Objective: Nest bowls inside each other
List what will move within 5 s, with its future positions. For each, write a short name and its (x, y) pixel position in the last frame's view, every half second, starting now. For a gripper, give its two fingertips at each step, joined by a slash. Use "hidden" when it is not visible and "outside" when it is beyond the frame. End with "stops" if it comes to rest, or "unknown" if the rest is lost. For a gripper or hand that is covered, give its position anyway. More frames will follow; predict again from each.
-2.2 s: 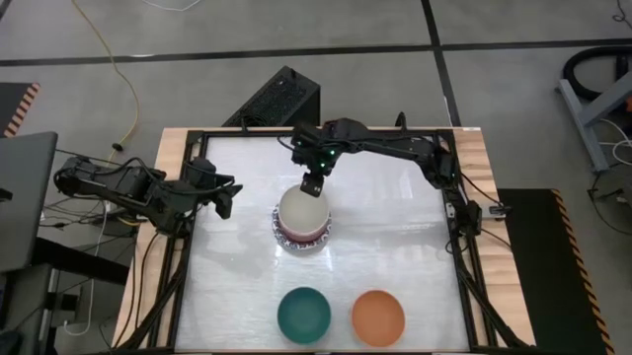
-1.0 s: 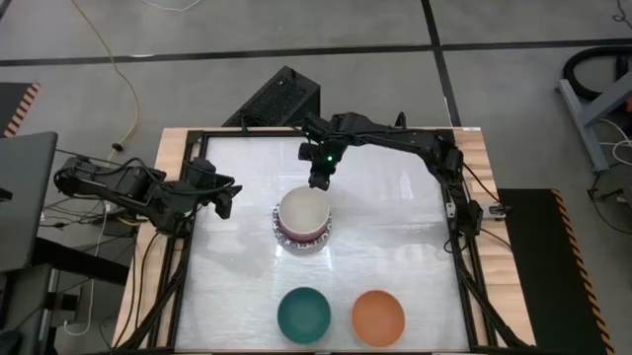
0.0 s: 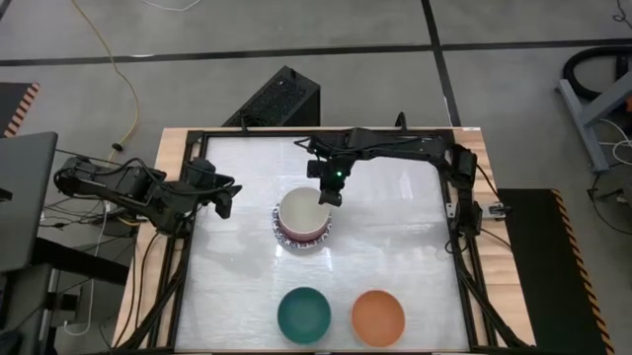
orange bowl: (378, 319) (378, 319) (378, 319) (378, 318) (379, 317) (379, 316) (381, 314) (383, 304) (382, 279) (372, 247) (354, 224)
robot's right gripper: (319, 203)/(319, 203) (338, 201)/(338, 201) (380, 222)/(380, 219) (393, 261)/(398, 245) (381, 288)/(385, 273) (381, 297)/(383, 282) (382, 296)/(384, 289) (382, 290)/(382, 290) (386, 264)/(386, 264) (377, 232)/(377, 232) (357, 208)/(357, 208)

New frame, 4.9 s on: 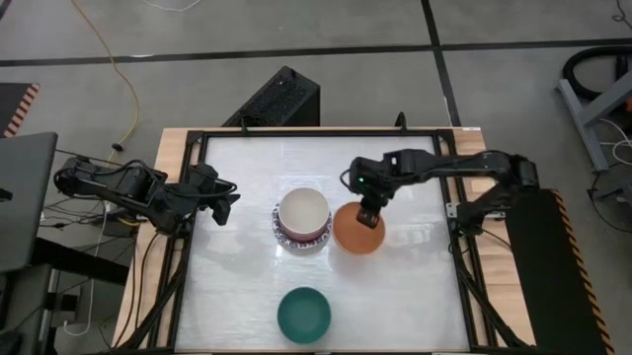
orange bowl: (358, 228) (334, 210) (311, 202) (309, 206) (308, 207) (307, 208) (309, 206) stops
robot's right gripper: (361, 212)/(361, 212) (334, 194)/(334, 194) (309, 184)/(309, 183) (306, 189)/(306, 189) (307, 192)/(307, 191) (306, 192)/(306, 190) (307, 197)/(308, 189) (307, 189)/(308, 178) (295, 184)/(294, 177) (309, 175)/(309, 175) (311, 185)/(311, 185)

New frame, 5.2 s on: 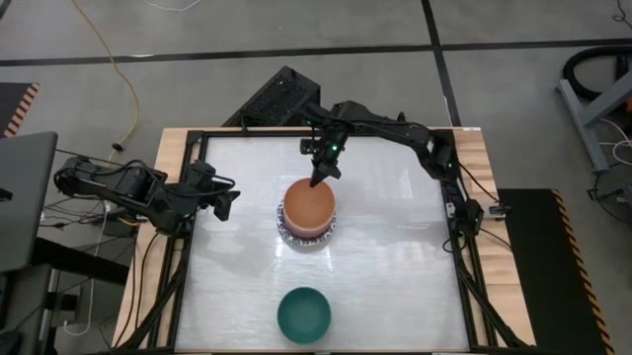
robot's left gripper: (233, 186)/(241, 192) (233, 186)/(241, 192) (233, 186)/(241, 192) (233, 186)/(241, 192) (233, 185)/(241, 192) (234, 191)/(241, 199) (234, 191)/(241, 199) (235, 197)/(241, 205) (235, 200)/(240, 209) stops
robot's right gripper: (311, 187)/(311, 186) (311, 183)/(311, 183) (325, 190)/(325, 190) (325, 186)/(325, 186) (344, 192)/(344, 192) (352, 237)/(353, 236) (332, 289)/(332, 288) (317, 301)/(320, 296) (306, 297)/(314, 284) (308, 294)/(314, 280) (313, 300)/(318, 288)

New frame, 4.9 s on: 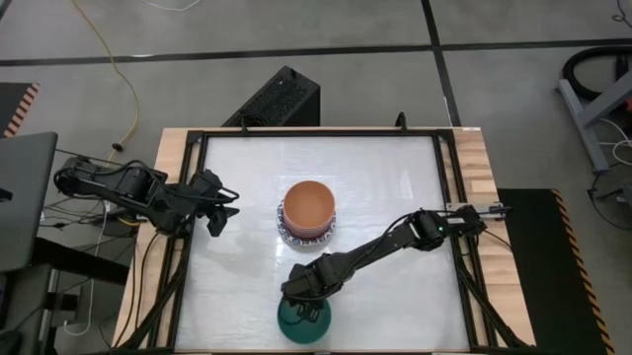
dark green bowl: (304, 316) (308, 316) (312, 310) (310, 290) (298, 253) (294, 211) (308, 200) (315, 186) (332, 173) (352, 179) (376, 178)
robot's right gripper: (313, 300)/(319, 286) (316, 295)/(317, 295) (321, 294)/(321, 293) (320, 269)/(320, 269) (308, 232)/(308, 232) (310, 197)/(310, 197) (326, 187)/(326, 187) (325, 173)/(326, 173) (343, 160)/(343, 160) (359, 161)/(360, 161) (403, 158)/(404, 158)

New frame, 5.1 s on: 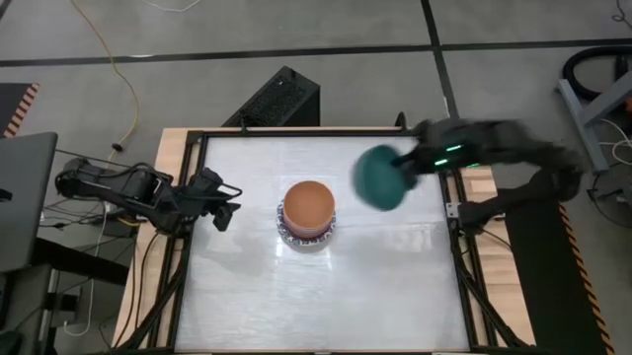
dark green bowl: (381, 177) (333, 191) (316, 195) (311, 197) (309, 198) (311, 201) (311, 201) (310, 205) (310, 211) stops
robot's left gripper: (235, 198)/(241, 206) (234, 194)/(242, 201) (234, 194)/(242, 200) (234, 193)/(242, 199) (234, 193)/(242, 199) (234, 193)/(242, 199) (234, 192)/(242, 196) (234, 192)/(242, 196) (233, 192)/(241, 196) (232, 188)/(240, 192) (240, 183)/(247, 189)
robot's right gripper: (389, 164)/(389, 164) (336, 183)/(336, 183) (318, 183)/(318, 183) (316, 185)/(316, 185) (313, 183)/(313, 182) (317, 184)/(317, 183) (315, 182)/(315, 182) (313, 190)/(313, 190) (313, 194)/(313, 191) (315, 198)/(316, 190) (311, 190)/(310, 180)

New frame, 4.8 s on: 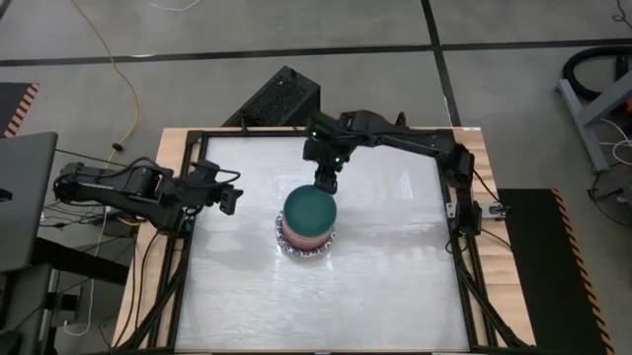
robot's left gripper: (235, 187)/(243, 192) (243, 185)/(251, 191) (249, 191)/(257, 198) (251, 193)/(260, 200) (254, 194)/(262, 201) (285, 196)/(288, 203) (295, 208)/(295, 208) (293, 219)/(293, 219) (290, 214)/(290, 214) (259, 175)/(259, 175) (247, 169)/(247, 169)
robot's right gripper: (314, 190)/(315, 180) (312, 186)/(311, 184) (314, 192)/(314, 192) (314, 193)/(314, 193) (317, 197)/(317, 196) (324, 183)/(324, 182) (332, 176)/(332, 175) (333, 173)/(332, 173) (334, 171)/(334, 170) (362, 161)/(362, 160) (378, 184)/(377, 183)

